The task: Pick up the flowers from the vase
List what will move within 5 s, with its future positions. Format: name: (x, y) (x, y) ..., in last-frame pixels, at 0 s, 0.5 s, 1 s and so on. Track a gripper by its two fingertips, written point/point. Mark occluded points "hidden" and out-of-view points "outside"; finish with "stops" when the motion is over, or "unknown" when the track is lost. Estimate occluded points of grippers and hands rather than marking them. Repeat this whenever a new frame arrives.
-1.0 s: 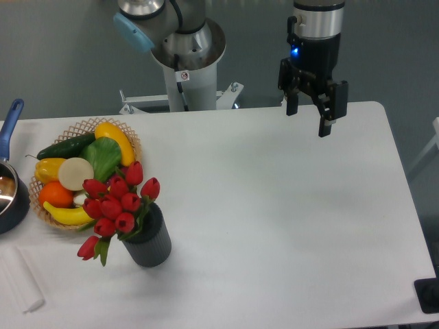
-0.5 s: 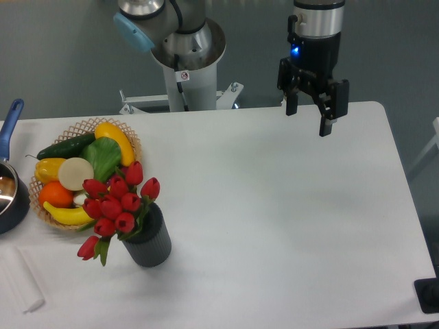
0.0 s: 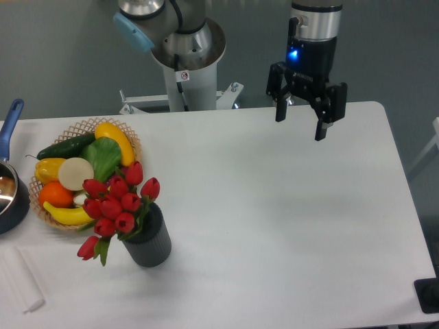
gripper: (318, 139)/(281, 121) (301, 159)/(259, 143) (286, 172)/(243, 156) (253, 190)/(214, 170) (208, 203)/(173, 177) (179, 207)/(149, 177) (162, 225)/(136, 192) (149, 233)/(125, 199) (141, 236)/(118, 202) (136, 238)/(120, 212) (132, 234)/(121, 217)

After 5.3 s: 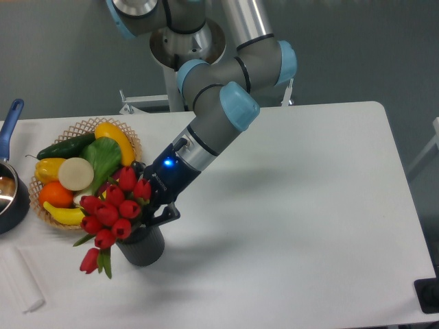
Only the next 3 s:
red tulip bouquet: (116, 215) (119, 204) (128, 192) (134, 182) (141, 177) (148, 169) (163, 156)
gripper: (128, 232)/(117, 215) (129, 223)/(117, 206) (136, 211)/(122, 193) (135, 204)/(120, 186) (144, 201)/(126, 182) (146, 195)/(127, 174) (160, 185)/(138, 165)

